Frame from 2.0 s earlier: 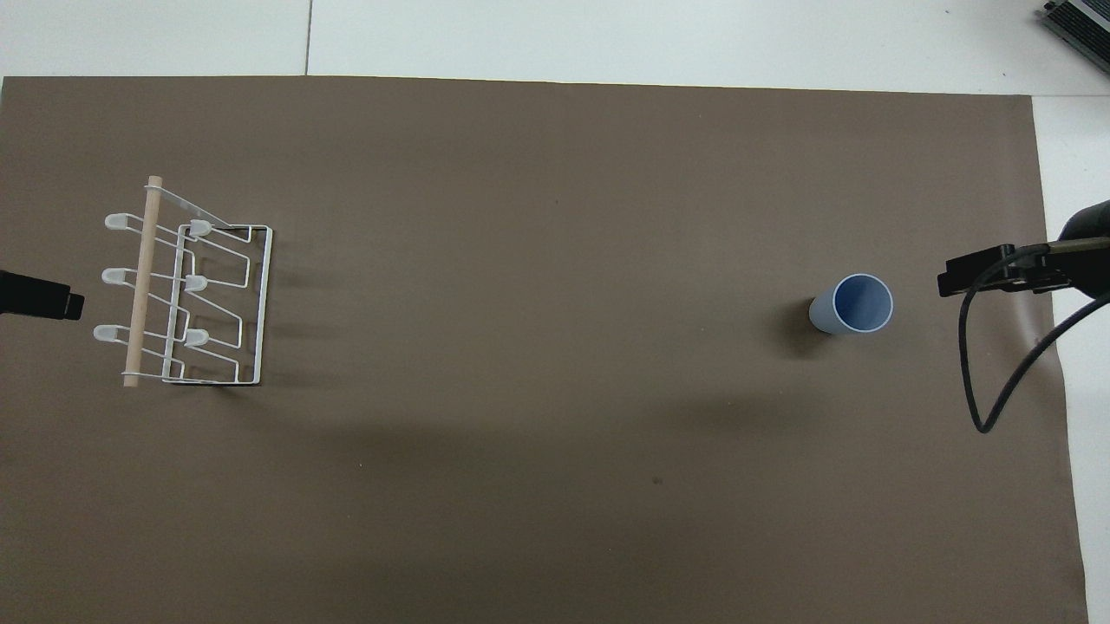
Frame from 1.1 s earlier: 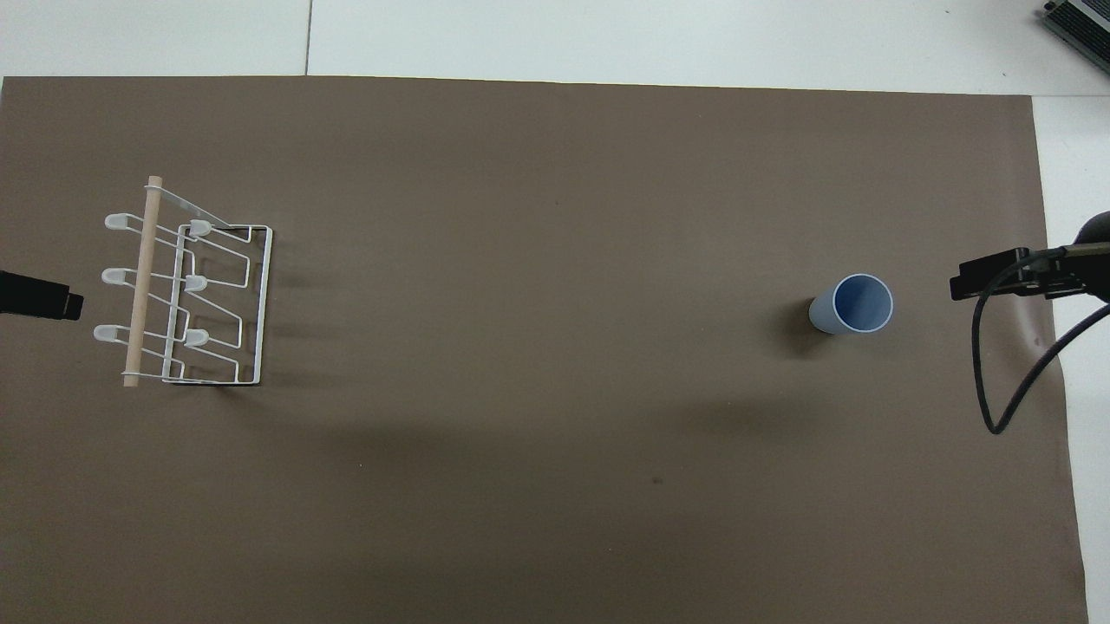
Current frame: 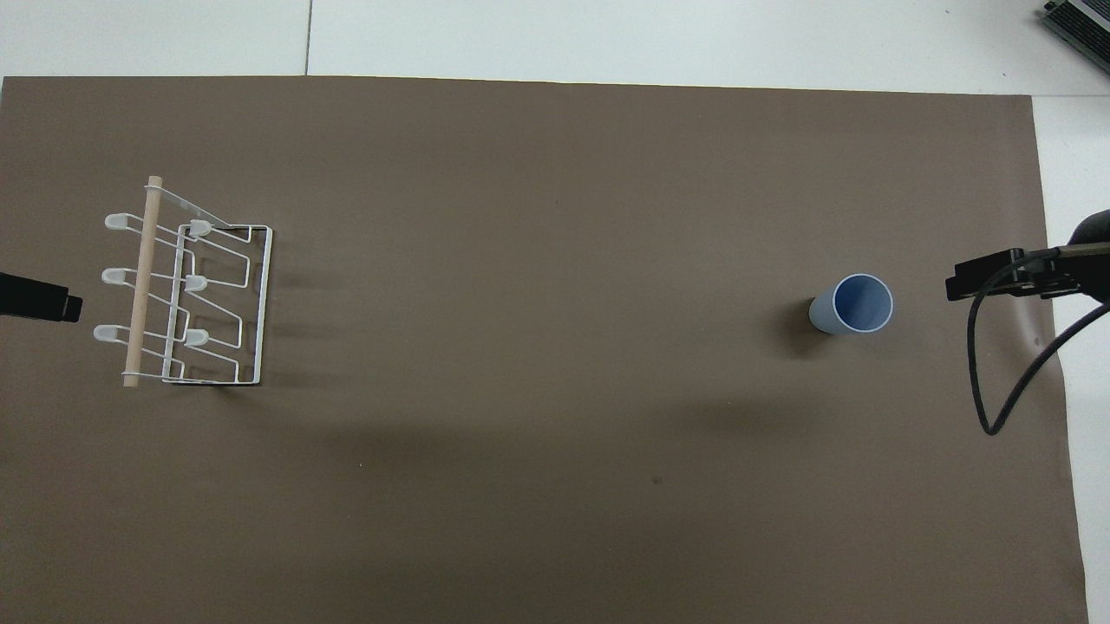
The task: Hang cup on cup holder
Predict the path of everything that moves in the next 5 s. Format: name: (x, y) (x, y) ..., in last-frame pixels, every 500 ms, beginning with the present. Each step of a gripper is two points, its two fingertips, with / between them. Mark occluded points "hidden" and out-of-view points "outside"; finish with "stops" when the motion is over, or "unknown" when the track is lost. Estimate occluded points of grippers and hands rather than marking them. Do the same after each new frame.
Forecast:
blue cup: (852, 305) (852, 305) (852, 305) (852, 305) (852, 305) (852, 305) (852, 305) (850, 305) (850, 302) (851, 276) (804, 236)
robot's right gripper: (1042, 287)/(954, 289) (1041, 253)/(952, 255) (993, 252)/(906, 259) (906, 275)/(833, 282) (871, 288)/(806, 295) (857, 299)/(794, 305) (844, 307)/(792, 311) (822, 308)/(810, 309) (820, 306)/(816, 306) (823, 282)/(820, 282) (778, 244)/(775, 245)

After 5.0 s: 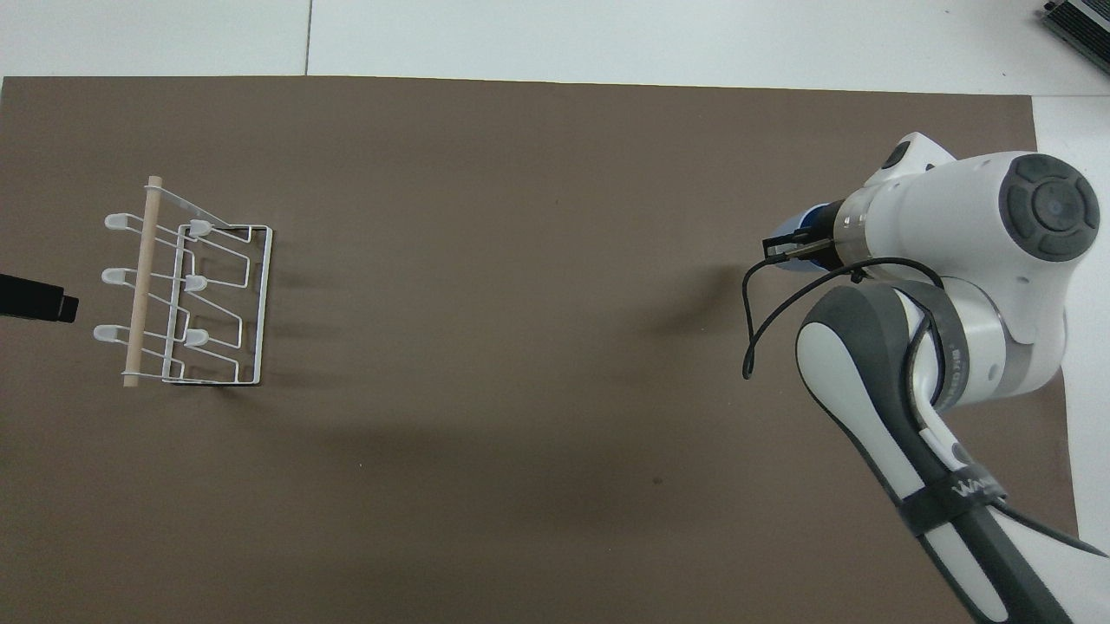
blue cup: (812, 236) (696, 234) (551, 262) (430, 291) (379, 313) (361, 323) (355, 328) (358, 332) (357, 338) (357, 341) (368, 347)
robot's left gripper: (63, 308)/outside (63, 308)/outside (30, 318)/outside (83, 344)/(10, 298) (198, 367)/(177, 276) (238, 366)/(238, 266) (308, 368)/(308, 269) (355, 381)/(356, 285) (357, 374)/(355, 294) (356, 374)/(351, 296) (360, 384)/(356, 307)
robot's right gripper: (785, 246)/(782, 246) (671, 239)/(667, 239) (527, 262)/(523, 262) (406, 281)/(402, 280) (353, 298)/(349, 296) (343, 307)/(339, 305) (335, 314)/(331, 312) (338, 316)/(334, 314) (335, 323)/(330, 321) (356, 321)/(327, 306) (391, 316)/(320, 277)

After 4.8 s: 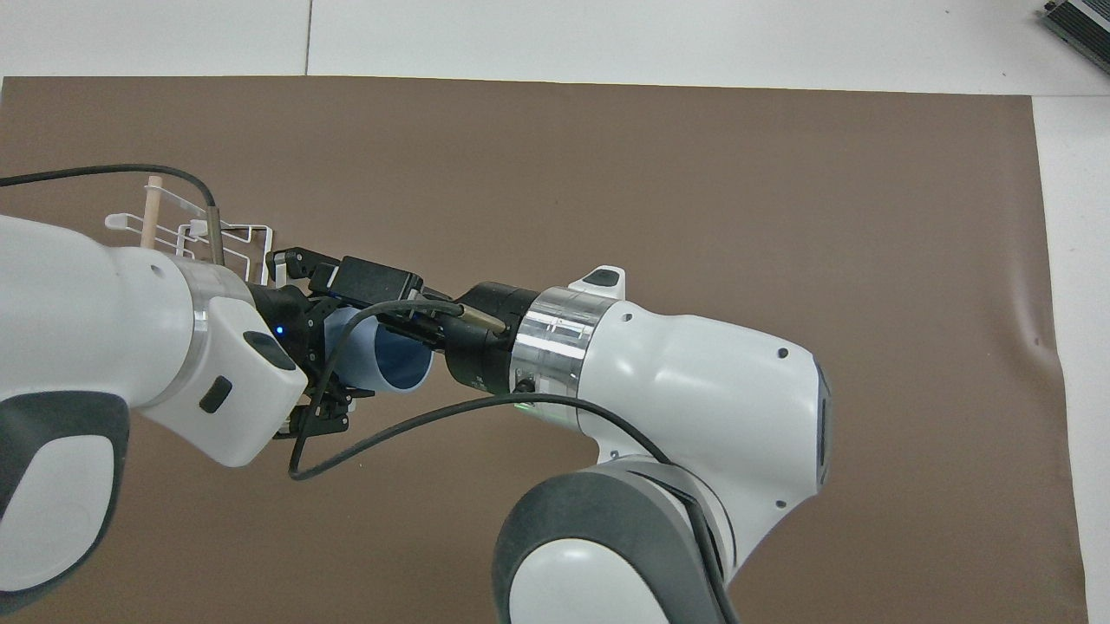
blue cup: (369, 347) (365, 347) (268, 325) (176, 306) (121, 288) (130, 244) (142, 202) (149, 182) (151, 186) stops
robot's left gripper: (361, 384)/(357, 307) (326, 377)/(319, 302) (232, 373)/(216, 300) (155, 353)/(141, 280) (132, 320)/(130, 250) (118, 259)/(124, 191) (129, 215)/(150, 153) (127, 217)/(148, 156) (131, 223)/(152, 162) stops
robot's right gripper: (385, 317)/(318, 281) (395, 312)/(325, 273) (437, 284)/(361, 265) (543, 236)/(469, 257) (683, 231)/(619, 271) (818, 267)/(749, 287) (870, 302)/(789, 311) (949, 326)/(862, 334) (949, 362)/(864, 368) (961, 355)/(878, 369) (965, 352)/(883, 368)

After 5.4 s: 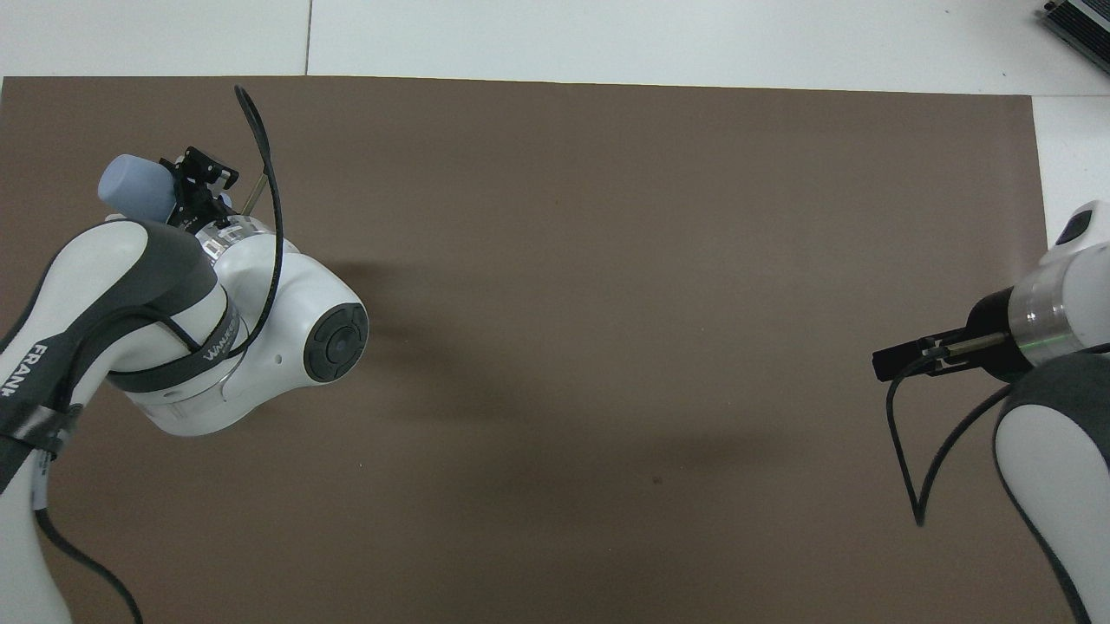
blue cup: (158, 192) (160, 194) (153, 197) (166, 210) (217, 229) (229, 237) stops
robot's left gripper: (135, 223)/(162, 166) (132, 223)/(159, 168) (131, 224)/(158, 170) (126, 235)/(157, 169) (121, 241)/(136, 168) (151, 278)/(123, 204) (155, 300)/(98, 241) (125, 344)/(49, 301) (98, 311)/(9, 278) stops

